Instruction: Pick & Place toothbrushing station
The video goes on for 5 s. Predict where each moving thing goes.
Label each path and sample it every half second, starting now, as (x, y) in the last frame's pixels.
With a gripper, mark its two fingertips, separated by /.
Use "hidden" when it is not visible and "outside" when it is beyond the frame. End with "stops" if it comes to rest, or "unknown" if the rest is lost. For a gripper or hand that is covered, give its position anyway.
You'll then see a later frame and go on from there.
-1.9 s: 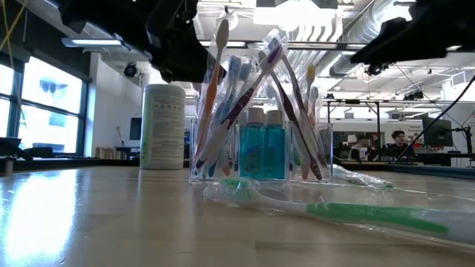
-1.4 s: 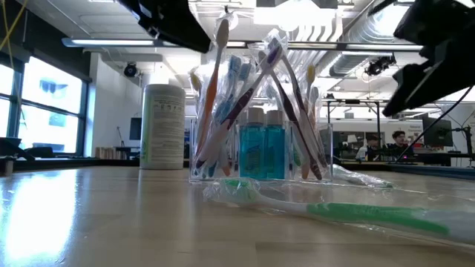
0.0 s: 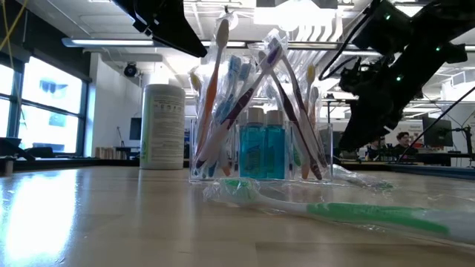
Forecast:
wrapped pale green toothbrush: (359, 177) (360, 177) (361, 177) (371, 176) (400, 173) (397, 115) (394, 53) (390, 12) (372, 15) (359, 17) (352, 15)
robot's left gripper: (201, 54)/(205, 54) (201, 54)/(205, 54) (201, 55)/(205, 54) (199, 57)/(203, 56) (199, 57)/(203, 56) (200, 57)/(203, 56) (200, 57)/(204, 56) (201, 57)/(203, 57) (202, 56)/(205, 54) (201, 58)/(202, 54) (193, 67)/(190, 64)
robot's right gripper: (337, 147)/(345, 150) (337, 160)/(348, 162) (348, 186)/(360, 182) (360, 187)/(365, 184) (372, 179)/(372, 179) (358, 104)/(358, 104) outside outside outside outside outside

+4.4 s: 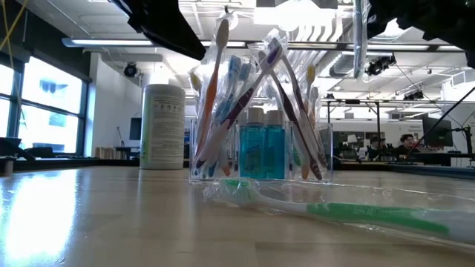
wrapped pale green toothbrush: (360, 17) (353, 15) (340, 15) (337, 17) (335, 18) (332, 18) (326, 27) (302, 72) (302, 111) stops
robot's left gripper: (203, 57)/(204, 52) (194, 66)/(192, 64) (193, 65)/(189, 62) (193, 60)/(188, 56) (193, 60)/(188, 54) (192, 60)/(186, 53) (195, 55)/(190, 49) (197, 53)/(192, 46) (196, 53)/(190, 46) (196, 54)/(190, 46) (193, 56)/(186, 48)
robot's right gripper: outside outside outside outside outside outside outside (295, 37)/(295, 37) (296, 77)/(296, 77) (303, 93)/(303, 94) (305, 92)/(307, 97)

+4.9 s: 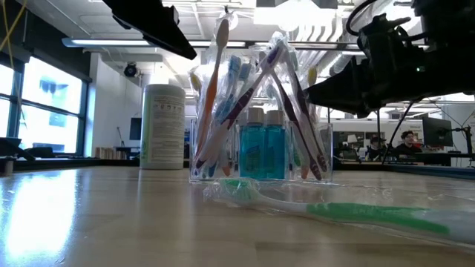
wrapped green and white toothbrush: (347, 211) (347, 211) (347, 211) (347, 211) (347, 211) (347, 211) (347, 211) (347, 211) (347, 211) (355, 208) (361, 204)
robot's left gripper: (193, 56)/(186, 48) (192, 57)/(185, 49) (186, 60)/(177, 51) (150, 34)/(127, 15) (142, 29)/(114, 6) (139, 29)/(110, 7) (133, 40)/(104, 20) (123, 42)/(90, 20) (107, 34)/(66, 8) (110, 34)/(69, 8) (94, 29)/outside
robot's right gripper: (303, 93)/(304, 98) (335, 75)/(340, 75) outside outside outside outside outside/(306, 38) (287, 116)/(291, 137) (294, 212)/(301, 213) (341, 246)/(344, 239) (360, 249)/(360, 247)

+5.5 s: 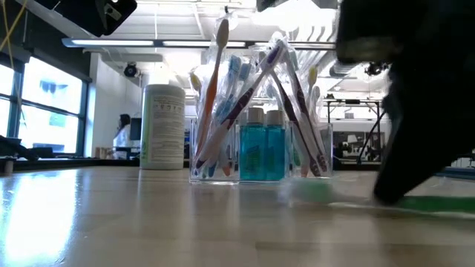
wrapped green and white toothbrush: (405, 202) (405, 23) (383, 52) (363, 64) (392, 26) (412, 1) hidden (333, 12) (296, 53) (296, 86) (296, 99)
robot's left gripper: (94, 29)/outside (104, 29)/(63, 2) (107, 26)/outside (116, 21)/outside (117, 20)/outside (119, 16)/outside outside outside (69, 4)/outside (69, 5)/outside (69, 7)/outside
robot's right gripper: (379, 196)/(379, 196) outside (367, 19)/(367, 19) (351, 37)/(351, 37) outside outside outside outside (286, 19)/(286, 19) (284, 63)/(284, 63) (284, 68)/(284, 68)

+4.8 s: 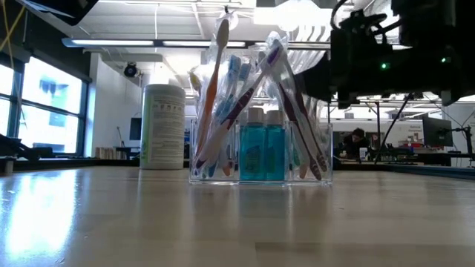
robot's left gripper: (69, 5)/outside (69, 8)/outside (70, 9)/outside (70, 12)/outside (70, 12)/outside (66, 20)/outside (65, 23)/outside (107, 30)/(105, 30) (154, 52)/(154, 52) (139, 74)/(139, 74) (111, 72)/(111, 72)
robot's right gripper: (283, 82)/(283, 82) (288, 65)/(288, 65) (293, 85)/(293, 85) (296, 85)/(296, 85) (296, 89)/(298, 92) (295, 71)/(300, 87) (309, 26)/(313, 45) outside (377, 19)/(376, 19) (375, 53)/(375, 53) (375, 74)/(375, 74)

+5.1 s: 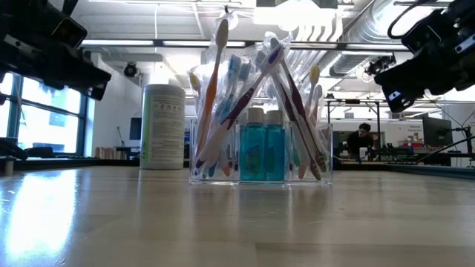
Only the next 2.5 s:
robot's right gripper: (374, 79)/(374, 79) (367, 101)/(367, 101) stops

